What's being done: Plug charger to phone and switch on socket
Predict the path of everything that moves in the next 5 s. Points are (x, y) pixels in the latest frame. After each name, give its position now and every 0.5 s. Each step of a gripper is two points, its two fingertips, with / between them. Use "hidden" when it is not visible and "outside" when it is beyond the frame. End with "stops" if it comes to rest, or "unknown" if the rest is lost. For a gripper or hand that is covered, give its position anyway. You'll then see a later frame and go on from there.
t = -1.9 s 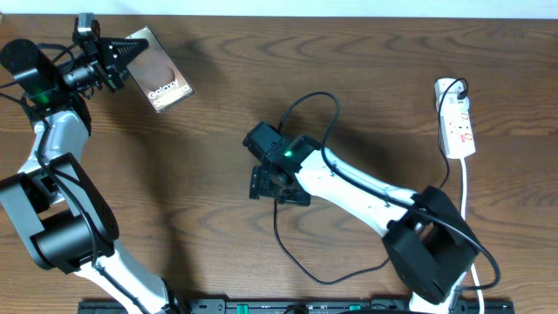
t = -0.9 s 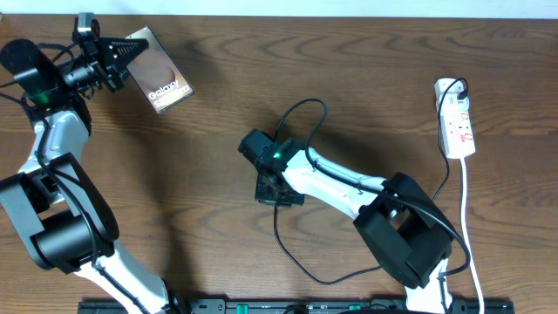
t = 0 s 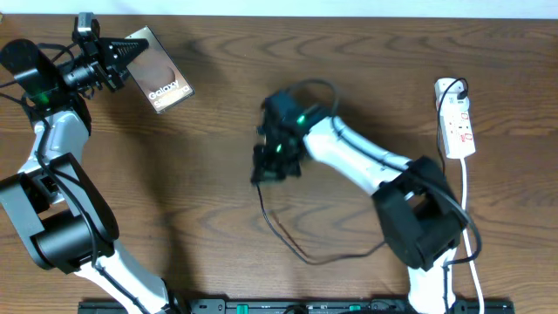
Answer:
Galaxy smartphone: (158, 71) (167, 69) (210, 57) (208, 47) (212, 60) (214, 60) (204, 56) (199, 55) stops
black charger cable: (368, 253) (366, 224) (361, 219) (357, 214) (356, 212) (348, 208) (348, 208) (346, 205) stops
robot's left gripper: (148, 46)/(148, 45) (160, 43)/(160, 42) (203, 29)/(203, 28) (200, 19)/(199, 19) (207, 33)/(207, 32) (208, 32)/(208, 32) (202, 29)/(202, 28) (190, 28)/(189, 27) stops
robot's right gripper: (252, 178)/(252, 178) (256, 127)/(256, 127) (248, 126)/(248, 126) (244, 119)/(244, 119) (242, 113)/(242, 113) (231, 116)/(231, 116) (229, 116)/(229, 116) (228, 111)/(228, 111) stops

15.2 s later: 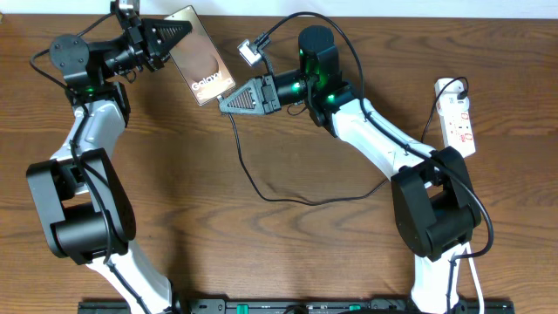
Galaxy smartphone: (200, 56) (201, 64) (194, 68) (164, 67) (178, 71) (209, 105) (214, 123) (214, 123) (214, 122) (213, 121) (210, 119)
black charger cable: (344, 199) (342, 200) (338, 200) (327, 189) (328, 189) (334, 214) (340, 230) stops
robot's left gripper: (194, 30)/(193, 29) (196, 35)/(196, 34) (194, 41)/(194, 41) (155, 40)/(155, 40) (174, 43)/(174, 43) (206, 86)/(206, 86) (210, 100)/(210, 100) (210, 100)/(210, 99) (209, 99)/(209, 98) (201, 95)/(201, 95) (201, 94)/(201, 94)
robot's right gripper: (223, 106)/(223, 106) (221, 102)/(222, 102) (220, 100)/(224, 99) (249, 93)/(265, 105) (301, 94)/(339, 100) (328, 86)/(372, 90) (329, 86)/(373, 91) (315, 91)/(356, 94) (276, 116)/(301, 116) (263, 136)/(270, 135) (242, 154)/(247, 151)

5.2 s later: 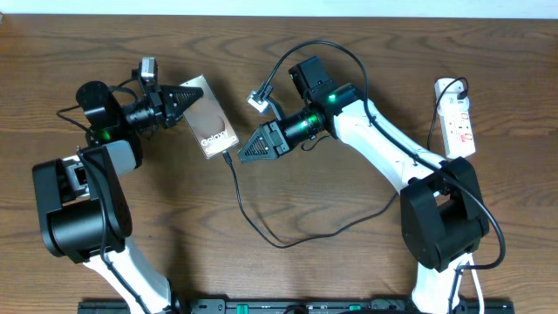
robot's right gripper: (241, 155)/(246, 152) (238, 152)/(244, 149) (237, 157)/(239, 155) (240, 164)/(240, 160) (236, 157)/(237, 155) (229, 159)/(232, 158) (227, 160)/(229, 159) stops

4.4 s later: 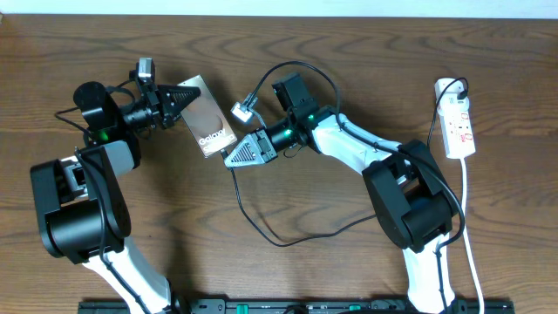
Galaxy smartphone: (207, 117) (206, 117) (205, 117) (203, 118) (192, 118) (191, 118) (201, 124) (208, 137) (209, 152) (208, 158) (206, 161)
black charger cable: (340, 230) (340, 230) (340, 230) (339, 230) (336, 227) (336, 225) (341, 230) (349, 239) (353, 245) stops
robot's left gripper: (198, 93)/(198, 93) (198, 94)/(198, 94) (197, 94)/(197, 93) (198, 95)/(198, 95) (179, 95)/(178, 94) (180, 95)/(179, 94) (194, 100)/(194, 100) (196, 116)/(196, 116) (195, 137)/(195, 136) (195, 142)/(197, 134) (194, 144)/(200, 125)
robot's right gripper: (227, 163)/(227, 163) (226, 162)/(226, 162) (225, 160)/(225, 160) (224, 162)/(228, 158) (240, 145)/(250, 148) (269, 136)/(301, 136) (285, 119)/(323, 117) stops

